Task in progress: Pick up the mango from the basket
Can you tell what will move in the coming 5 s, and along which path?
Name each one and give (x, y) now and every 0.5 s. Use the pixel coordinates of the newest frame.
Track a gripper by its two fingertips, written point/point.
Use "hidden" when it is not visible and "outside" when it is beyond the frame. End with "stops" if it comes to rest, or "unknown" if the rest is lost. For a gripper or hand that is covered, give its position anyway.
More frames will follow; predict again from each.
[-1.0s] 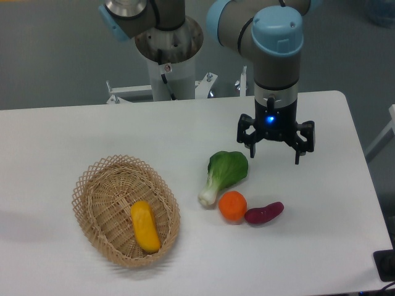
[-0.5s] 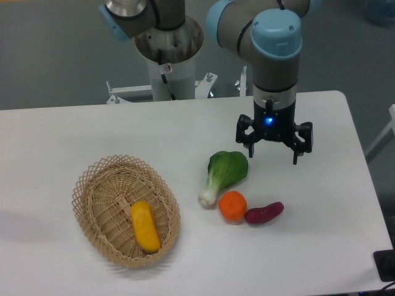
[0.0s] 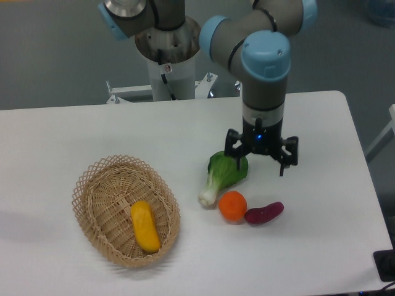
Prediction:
yellow mango: (145, 226) (145, 226) (145, 226) (145, 226) (145, 226) (145, 226) (143, 229) (155, 225) (190, 216) (236, 203) (282, 183)
gripper: (280, 171)/(241, 164) (227, 197)/(188, 198) (168, 211)/(131, 211) (162, 215)/(126, 215) (159, 220)/(125, 219) (158, 220)/(127, 220) (154, 219)/(132, 219) (153, 218)/(136, 217) (167, 212)/(148, 212) (247, 193)/(228, 193) (303, 168)/(283, 166)

